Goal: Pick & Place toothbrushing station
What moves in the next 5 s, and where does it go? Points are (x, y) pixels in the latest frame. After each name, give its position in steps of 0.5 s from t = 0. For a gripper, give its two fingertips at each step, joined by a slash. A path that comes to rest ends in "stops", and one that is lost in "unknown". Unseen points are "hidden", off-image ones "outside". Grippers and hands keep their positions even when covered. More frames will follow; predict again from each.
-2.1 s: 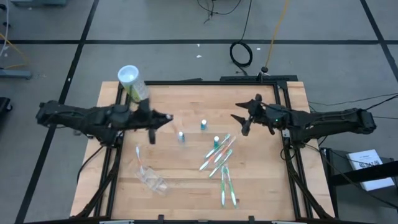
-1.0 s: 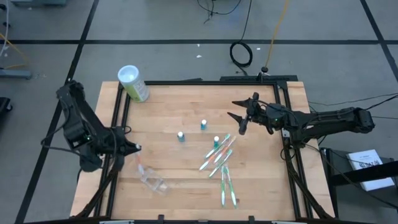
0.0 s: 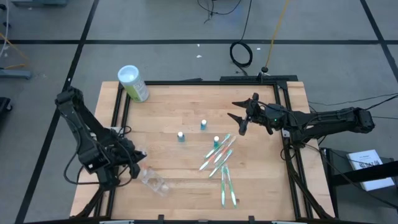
robot's left gripper: (147, 154)/(147, 154) (146, 151)/(148, 156) (145, 144)/(150, 154) (147, 136)/(153, 143) (146, 145)/(151, 151) (148, 139)/(153, 146) (159, 127)/(164, 136) (188, 134)/(189, 145) (178, 123)/(179, 132) (164, 115)/(166, 124) (167, 118)/(170, 126)
robot's right gripper: (228, 112)/(232, 103) (228, 113)/(232, 103) (228, 113)/(232, 103) (228, 113)/(232, 103) (228, 113)/(232, 103) (228, 113)/(232, 103) (228, 113)/(232, 104) (235, 136)/(236, 126) (238, 141)/(238, 132) (235, 142)/(235, 133) (232, 145)/(233, 136)

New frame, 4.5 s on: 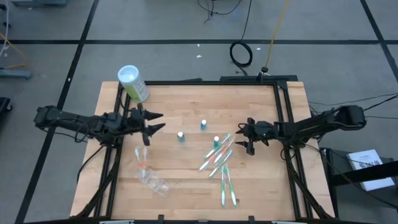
orange and white toothbrush: (225, 149) (224, 151) (223, 153) (223, 154) (226, 157) (229, 162) (230, 162) (227, 156) stops
robot's left gripper: (164, 115)/(166, 124) (167, 118)/(170, 126) (168, 118)/(170, 126) (168, 118)/(170, 126) (168, 118)/(170, 126) (168, 118)/(170, 126) (168, 118)/(170, 126) (176, 126)/(177, 135) (189, 140)/(189, 149) (195, 153)/(195, 162) (194, 153)/(195, 162)
robot's right gripper: (235, 142)/(235, 133) (232, 145)/(233, 136) (231, 143)/(231, 135) (234, 146)/(233, 142) (232, 141)/(232, 141) (236, 144)/(236, 144) (250, 156)/(250, 156) (241, 149)/(241, 146) (236, 139)/(236, 131) stops

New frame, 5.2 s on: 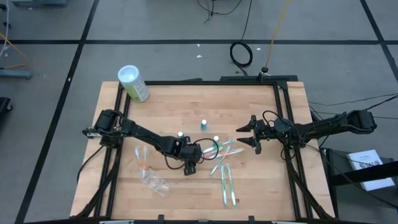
orange and white toothbrush: (206, 154) (208, 155) (204, 155) (194, 146) (192, 136) (193, 136) (194, 136) (194, 136) (195, 136) (195, 136) (199, 137)
robot's left gripper: (193, 153)/(195, 162) (192, 158)/(192, 159) (193, 155)/(193, 155) (188, 144)/(188, 144) (190, 139)/(190, 139) (190, 139)/(190, 140) (190, 140)/(190, 140) (190, 139)/(190, 140) (190, 139)/(190, 139) (189, 139)/(189, 140) (189, 136)/(189, 143)
robot's right gripper: (236, 139)/(235, 131) (236, 138)/(235, 131) (236, 137)/(236, 129) (236, 132)/(236, 124) (218, 131)/(218, 121) (206, 133)/(206, 119) (203, 133)/(203, 122) (203, 133)/(202, 125) (203, 132)/(202, 127) (203, 133)/(203, 132) (202, 136)/(202, 135)

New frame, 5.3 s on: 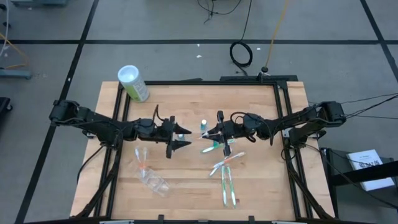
orange and white toothbrush: (203, 136) (206, 136) (206, 136) (206, 136) (200, 131) (167, 139) (149, 156) (143, 161) (144, 166) (146, 170) (150, 168)
robot's left gripper: (192, 133)/(192, 142) (202, 131)/(202, 141) (210, 129)/(210, 139) (210, 133)/(210, 135) (204, 131)/(204, 131) (171, 131)/(171, 131) (151, 149)/(151, 149) (146, 151)/(146, 151) (149, 160)/(149, 161) (149, 160)/(150, 163) (149, 150)/(153, 161)
robot's right gripper: (202, 136)/(202, 136) (202, 138)/(202, 138) (202, 139)/(202, 138) (202, 139)/(202, 138) (203, 143)/(202, 136) (209, 146)/(206, 133) (213, 146)/(210, 133) stops

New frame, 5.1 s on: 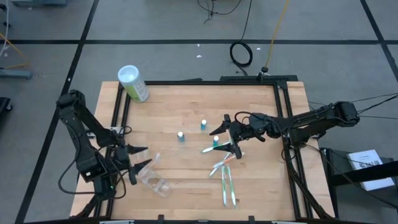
orange and white toothbrush: (151, 167) (150, 167) (150, 167) (150, 167) (151, 167) (150, 167) (147, 170) (142, 175) stops
robot's left gripper: (149, 147)/(153, 158) (174, 147)/(176, 156) (177, 150)/(179, 156) (163, 155)/(166, 159) (159, 155)/(161, 158) (161, 151)/(161, 152) (153, 159)/(153, 159) (146, 165)/(146, 165) (145, 163)/(145, 164) (143, 158)/(147, 165) (143, 150)/(147, 161)

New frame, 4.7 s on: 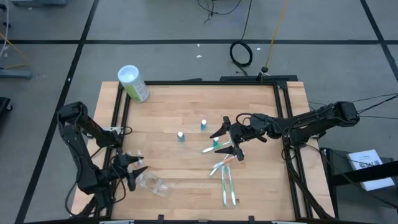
orange and white toothbrush: (229, 160) (229, 160) (229, 160) (229, 159) (229, 157) (229, 154) (231, 157) (240, 162) (248, 167) (248, 167) hidden
robot's left gripper: (143, 156)/(147, 165) (143, 142)/(146, 153) (163, 149)/(163, 162) (179, 142)/(181, 154) (181, 137)/(184, 148) stops
robot's right gripper: (215, 151)/(210, 138) (221, 156)/(215, 143) (230, 167)/(226, 153) (242, 159)/(242, 147) (240, 167)/(240, 156) (237, 138)/(243, 130) (227, 156)/(230, 147) (242, 170)/(243, 163) (242, 168)/(243, 159) (243, 169)/(245, 160) (244, 160)/(244, 159)

